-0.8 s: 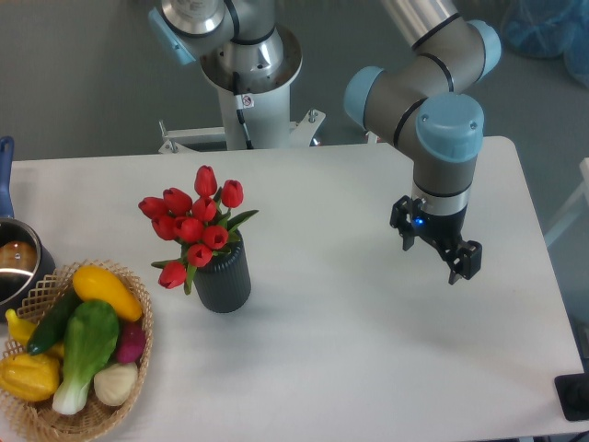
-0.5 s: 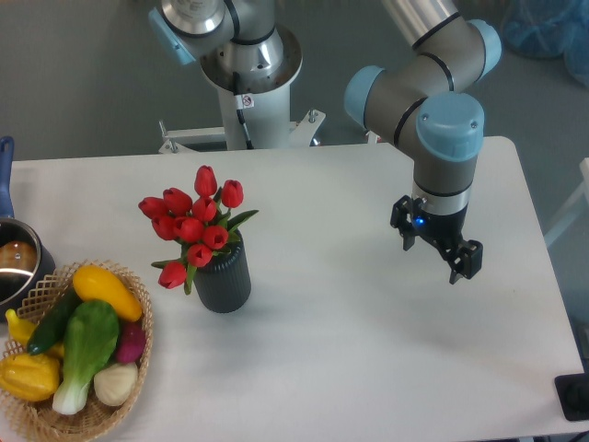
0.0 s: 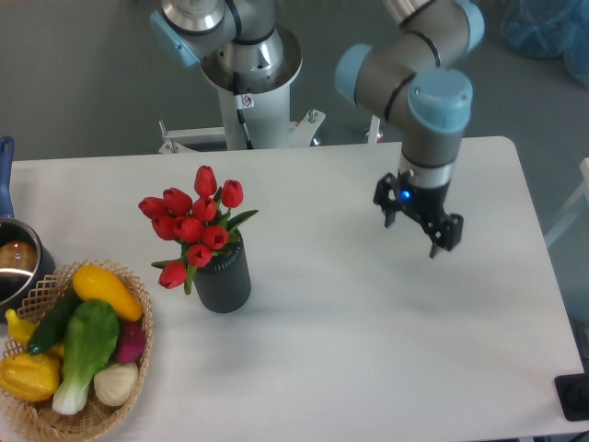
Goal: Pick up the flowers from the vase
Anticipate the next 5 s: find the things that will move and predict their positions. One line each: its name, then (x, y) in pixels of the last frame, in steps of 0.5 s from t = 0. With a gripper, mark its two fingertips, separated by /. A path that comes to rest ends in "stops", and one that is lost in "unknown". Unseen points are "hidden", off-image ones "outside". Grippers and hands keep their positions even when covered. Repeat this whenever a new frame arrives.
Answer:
red tulip bouquet: (197, 228) (197, 228) (197, 228) (197, 228) (197, 228) (194, 228) (183, 227) (185, 228) (197, 217) (214, 204) (229, 190)
gripper: (432, 254)/(391, 226) (383, 228)/(342, 202) (358, 223)/(315, 197) (304, 236)/(262, 205) (263, 233)/(225, 198) (229, 234)/(193, 194) (203, 234)/(199, 229) (203, 228)/(203, 228) (213, 218)/(213, 218) (228, 205)/(228, 205) (239, 193)/(239, 193)

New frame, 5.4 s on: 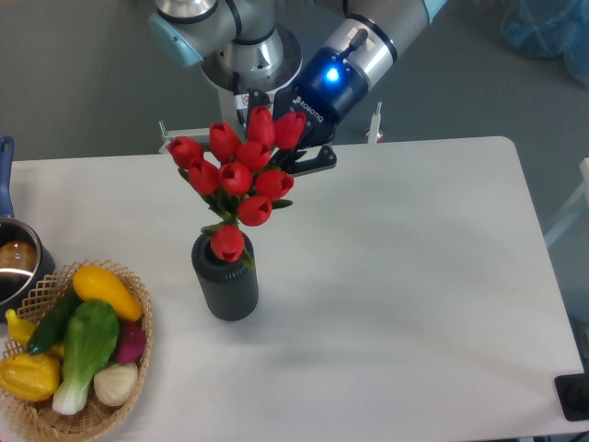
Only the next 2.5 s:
red tulip bouquet: (239, 180) (258, 163) (317, 162) (382, 202) (437, 225) (446, 232)
gripper: (245, 185)/(245, 185) (256, 171)/(256, 171) (329, 164)/(329, 164) (399, 218)/(399, 218) (459, 227)/(459, 227) (473, 219)/(473, 219)

